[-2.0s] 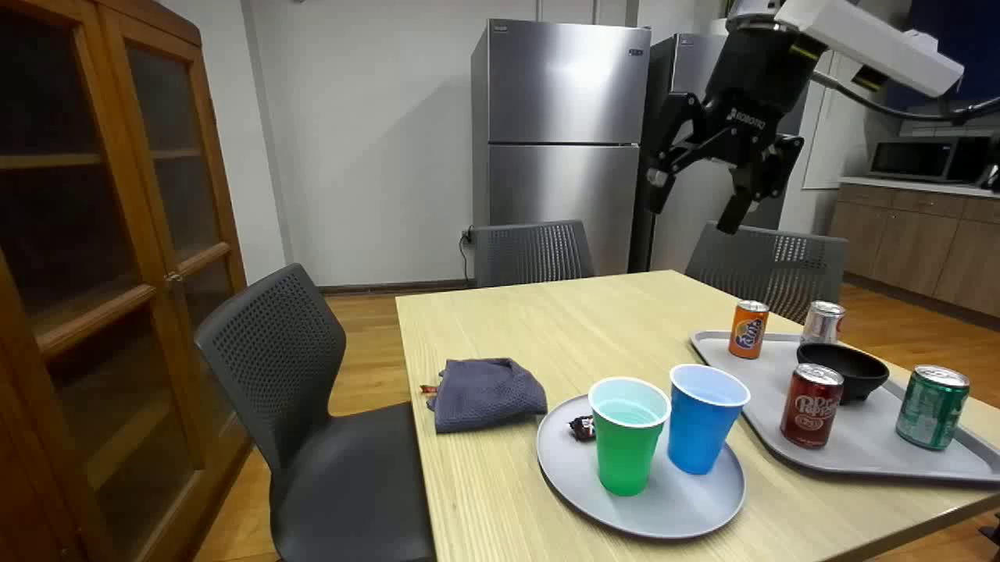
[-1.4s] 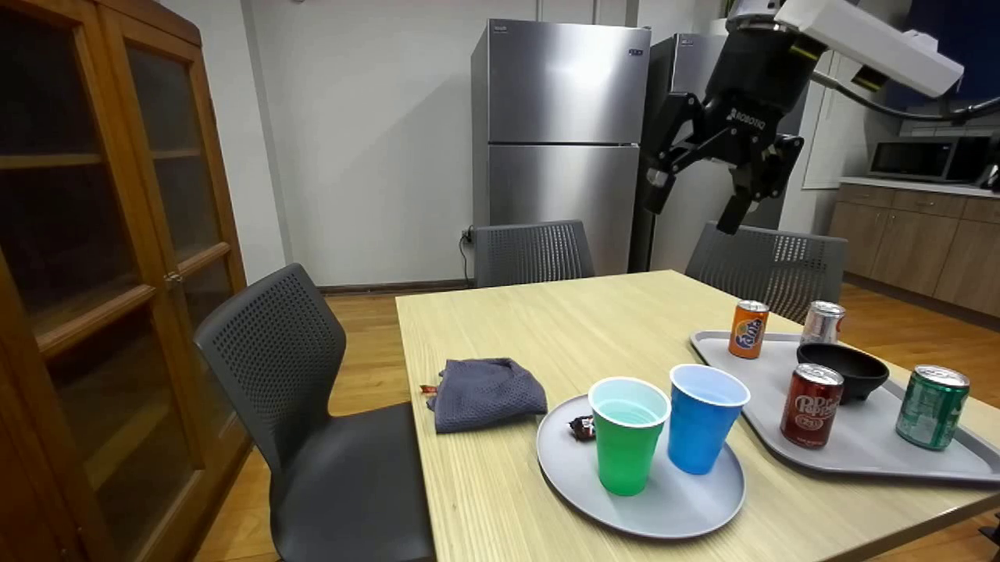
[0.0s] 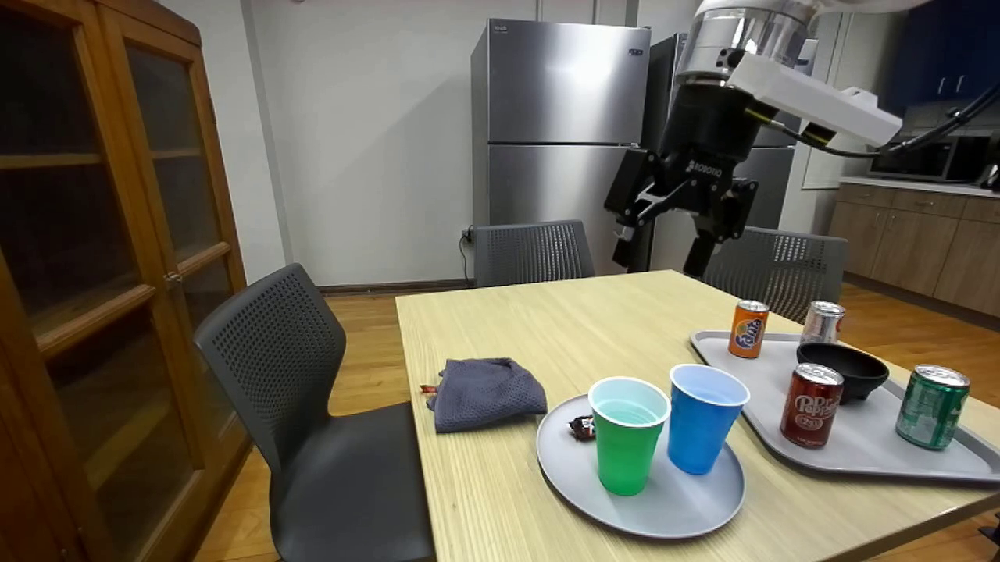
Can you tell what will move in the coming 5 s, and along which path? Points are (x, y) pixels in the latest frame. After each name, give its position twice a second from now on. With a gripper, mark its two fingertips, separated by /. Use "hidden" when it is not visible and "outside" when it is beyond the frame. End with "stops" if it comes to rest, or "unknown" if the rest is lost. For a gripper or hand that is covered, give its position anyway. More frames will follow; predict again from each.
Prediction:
gripper: (688, 272)/(626, 266) (660, 297)/(598, 293) (640, 322)/(576, 319) (630, 349)/(564, 346) (626, 367)/(561, 367) (620, 378)/(553, 380) (624, 388)/(557, 390) (629, 406)/(560, 409) (623, 410)/(559, 413) (609, 408)/(586, 410) (597, 401)/(594, 401)

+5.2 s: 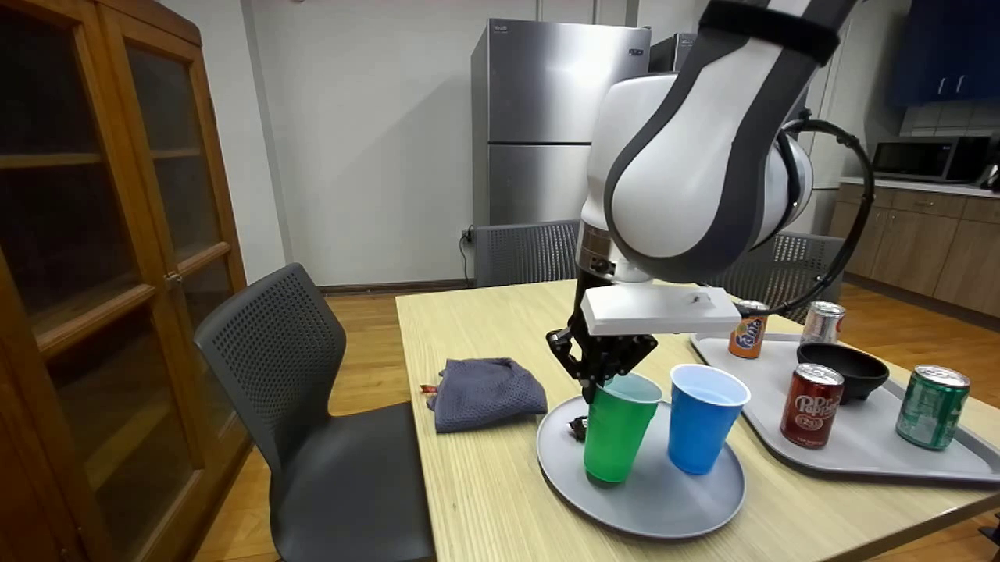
green plastic cup: (620, 428) (578, 422) (536, 417) (502, 417) (487, 422) (475, 425) stops
gripper: (591, 398)/(588, 398) (557, 385)/(554, 386) (510, 379)/(506, 379) (472, 392)/(469, 393) (464, 399)/(456, 401) (471, 384)/(427, 394) (484, 344)/(421, 355) (544, 320)/(484, 329) (618, 314)/(557, 325) (675, 341)/(605, 350) (712, 376)/(635, 382)

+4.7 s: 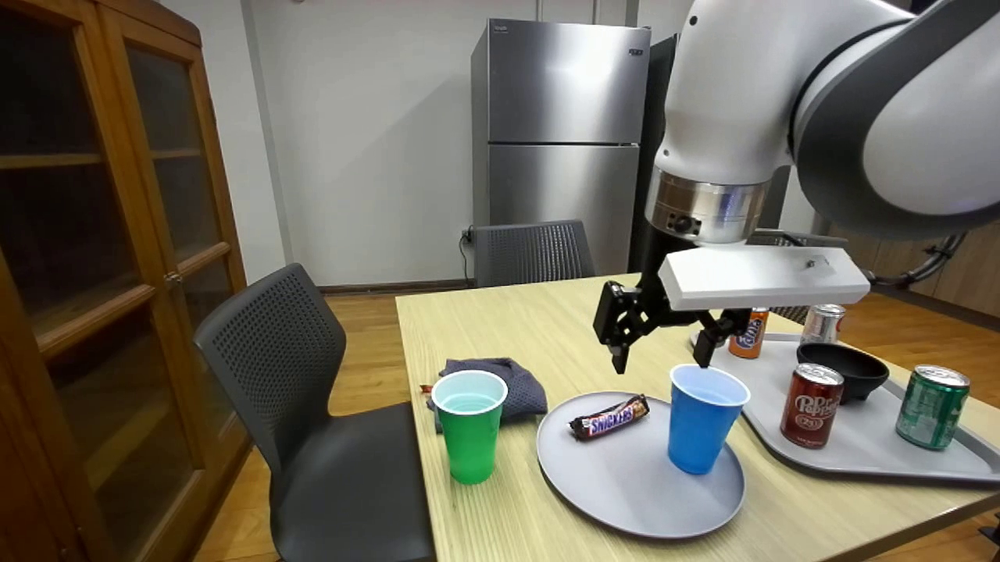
blue plastic cup: (705, 418) (705, 418) (705, 418) (705, 418) (705, 418) (705, 418) (704, 418) (700, 415) (692, 410) (680, 379) (667, 348)
gripper: (693, 359)/(620, 368) (718, 377)/(641, 383) (736, 382)/(659, 387) (731, 382)/(656, 387) (715, 378)/(644, 381) (693, 384)/(625, 389) (690, 388)/(630, 393) (672, 395)/(648, 397) (664, 397)/(663, 397) (661, 370)/(659, 370) (641, 334)/(640, 334)

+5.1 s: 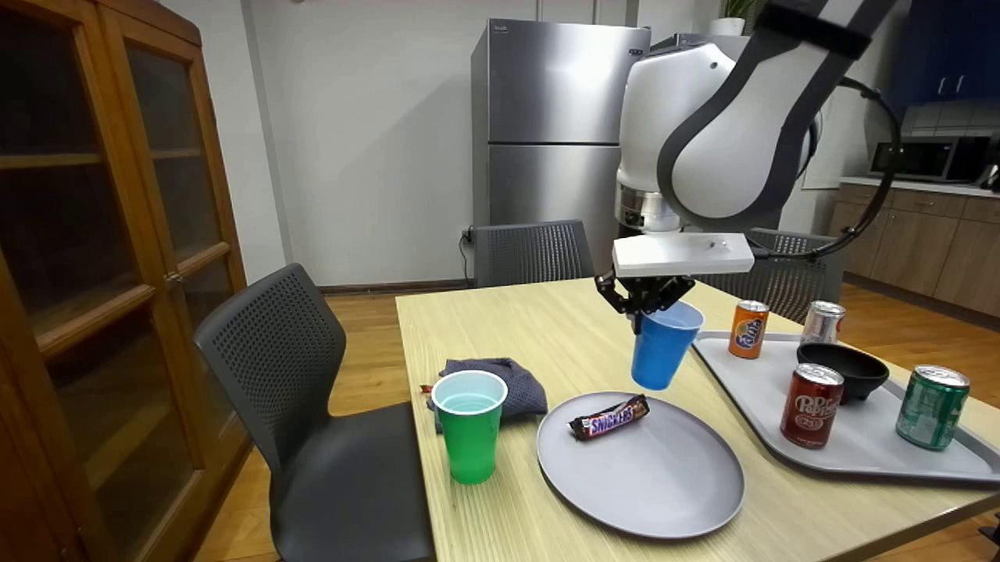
blue plastic cup: (664, 343) (617, 331) (586, 337) (577, 345) stops
gripper: (637, 330)/(636, 330) (592, 319)/(590, 319) (564, 327)/(562, 327) (555, 335)/(554, 335) (555, 331)/(539, 333) (562, 301)/(518, 304) (592, 297)/(539, 300) (622, 318)/(564, 324) (648, 346)/(586, 351) (663, 373)/(598, 378) (663, 390)/(597, 390)

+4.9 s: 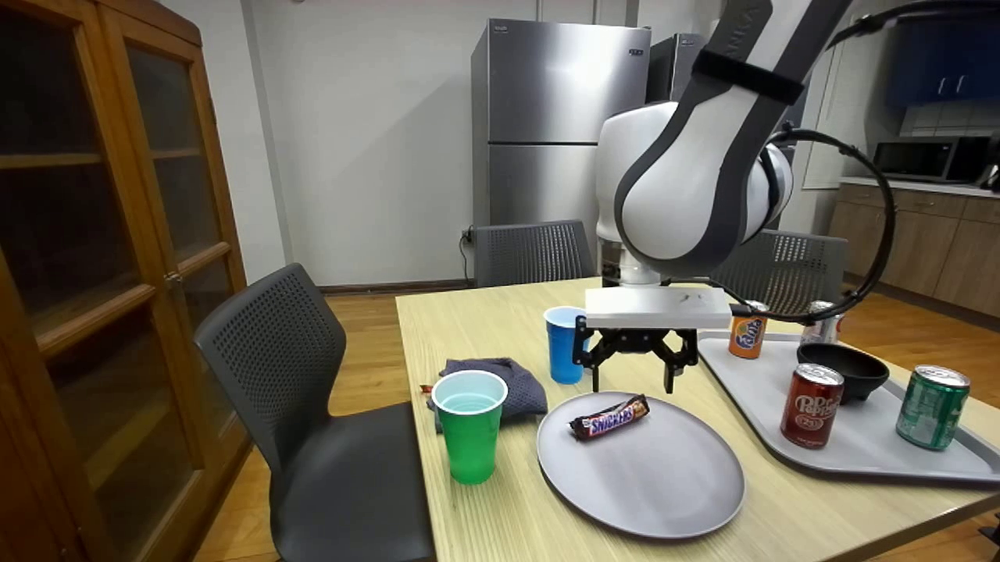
Snickers candy bar: (609, 417) (609, 417) (609, 417) (609, 417) (609, 417) (608, 418) (604, 420) (601, 416) (593, 409) (586, 411) (575, 451)
gripper: (664, 387)/(598, 389) (661, 398)/(597, 393) (652, 407)/(590, 401) (649, 413)/(589, 406) (646, 417)/(587, 409) (643, 422)/(587, 412) (624, 423)/(600, 419) (614, 420)/(605, 418) (604, 412)/(594, 410) (597, 415)/(587, 413) (585, 432)/(573, 430)

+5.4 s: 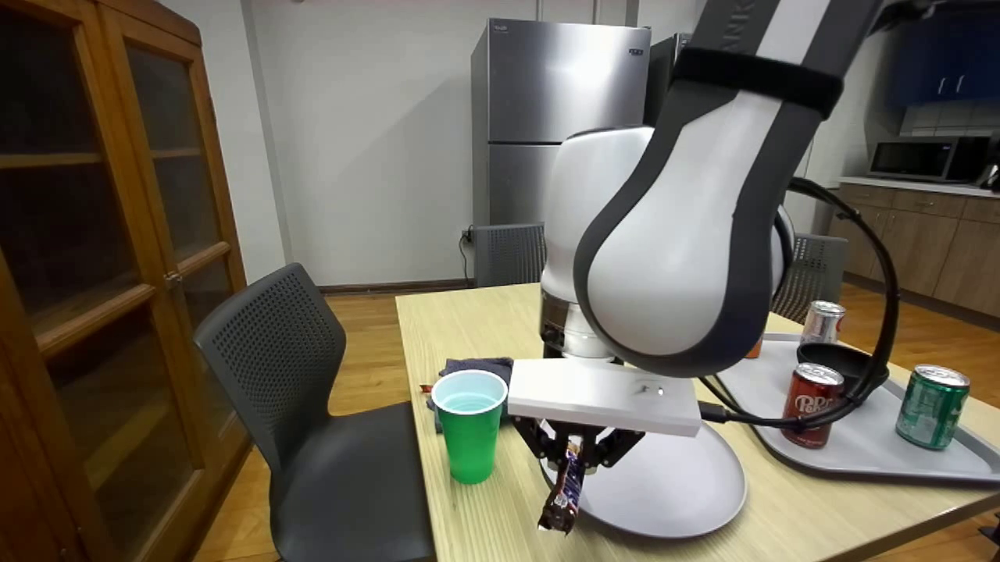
Snickers candy bar: (566, 490) (556, 523) (556, 535) stops
gripper: (575, 485)/(561, 484) (560, 512)/(546, 513) (561, 534)/(547, 536) (560, 542)/(546, 545) (559, 537)/(545, 539) (562, 533)/(536, 539) (572, 501)/(501, 510) (587, 452)/(508, 451) (616, 401)/(543, 399) (660, 361)/(595, 363) (705, 332)/(647, 336)

